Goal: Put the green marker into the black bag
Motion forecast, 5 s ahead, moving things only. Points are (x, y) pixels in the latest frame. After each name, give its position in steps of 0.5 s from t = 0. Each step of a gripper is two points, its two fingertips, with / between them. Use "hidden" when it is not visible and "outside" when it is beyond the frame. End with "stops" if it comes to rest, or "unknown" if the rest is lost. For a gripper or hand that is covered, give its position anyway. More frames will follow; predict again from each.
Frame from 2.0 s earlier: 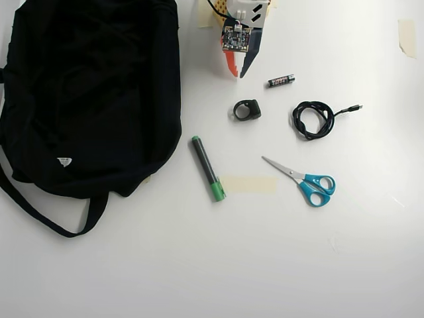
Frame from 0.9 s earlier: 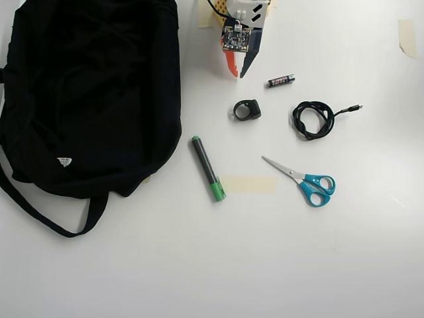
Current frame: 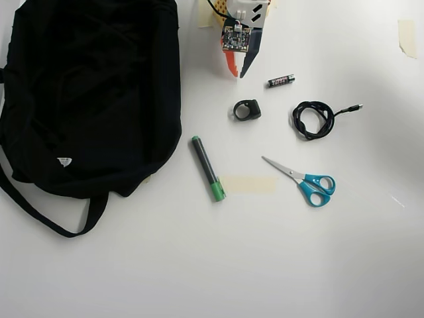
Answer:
gripper: (240, 78)/(240, 78) (240, 78)/(240, 78) (240, 78)/(240, 78) (240, 78)/(240, 78) (240, 78)/(240, 78) (240, 78)/(240, 78) (240, 84)/(239, 85) (240, 89)/(240, 89) (241, 107)/(241, 107) (244, 139)/(244, 139) (246, 163)/(246, 163)

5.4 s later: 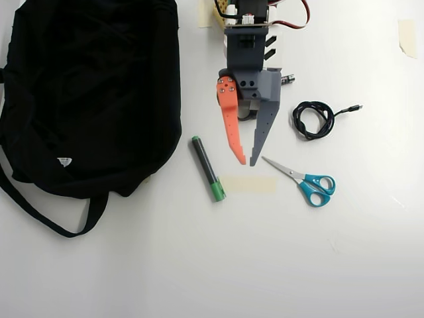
gripper: (245, 165)/(245, 165) (245, 166)/(245, 166) (246, 165)/(245, 165) (248, 161)/(248, 161) (253, 156)/(253, 156) (257, 141)/(257, 141) (255, 140)/(255, 140) (255, 140)/(255, 140) (244, 140)/(244, 140) (208, 139)/(208, 139) (202, 141)/(202, 141)

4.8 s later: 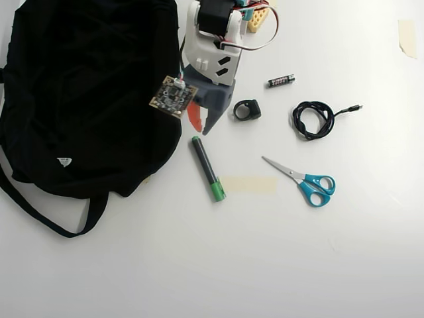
green marker: (208, 169) (208, 169) (208, 169) (208, 169) (208, 169) (208, 169) (201, 172) (191, 176) stops
gripper: (199, 142)/(199, 142) (201, 144)/(201, 144) (202, 143)/(202, 143) (203, 147)/(203, 147) (208, 162)/(208, 162) (207, 162)/(207, 162) (198, 164)/(198, 164) (197, 172)/(196, 173) (196, 174)/(186, 182) (192, 178)/(180, 188) (193, 175)/(177, 188)

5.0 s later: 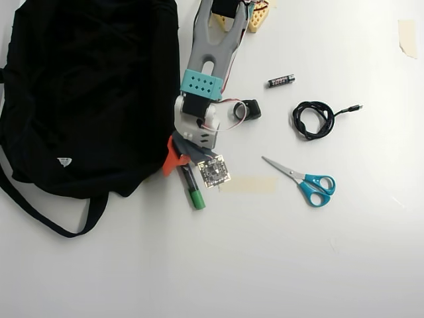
green marker: (189, 178) (189, 178) (189, 178) (189, 178) (189, 178) (189, 178) (193, 176) (201, 171) (209, 165) stops
gripper: (193, 175)/(177, 188) (194, 173)/(175, 189) (197, 168)/(178, 185) (199, 162)/(181, 179) (207, 167)/(190, 185) (208, 168)/(191, 187) (207, 171)/(190, 190) (207, 169)/(202, 175) (206, 168)/(205, 168) (206, 168)/(202, 172) (206, 167)/(201, 172)

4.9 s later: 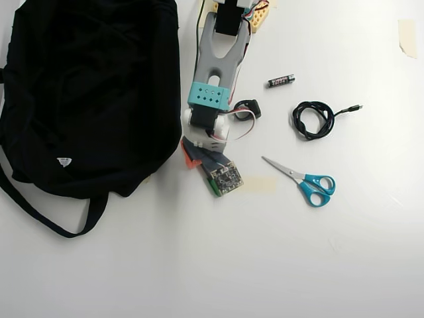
green marker: (207, 165) (207, 165) (206, 163) (203, 160) (202, 147) (207, 107) (216, 75) (209, 68) (143, 65) (89, 64) (94, 65)
gripper: (206, 168)/(199, 175) (206, 168)/(203, 171) (204, 170)/(201, 173) (202, 168)/(199, 171) (199, 167)/(195, 169) (203, 131)/(198, 133) (226, 92)/(222, 94) (219, 88)/(215, 90) (120, 65)/(114, 64) (85, 71)/(81, 69) (95, 77)/(78, 73)

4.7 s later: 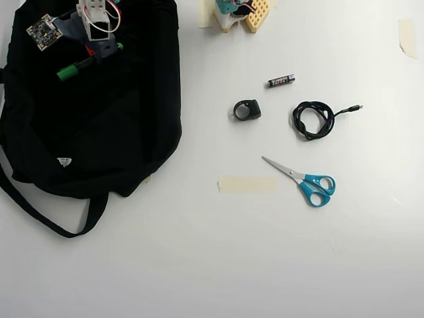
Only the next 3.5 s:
gripper: (84, 66)/(79, 64) (144, 84)/(144, 84) (238, 61)/(238, 61) (238, 67)/(238, 67) (244, 76)/(244, 76) (241, 80)/(241, 80) stops

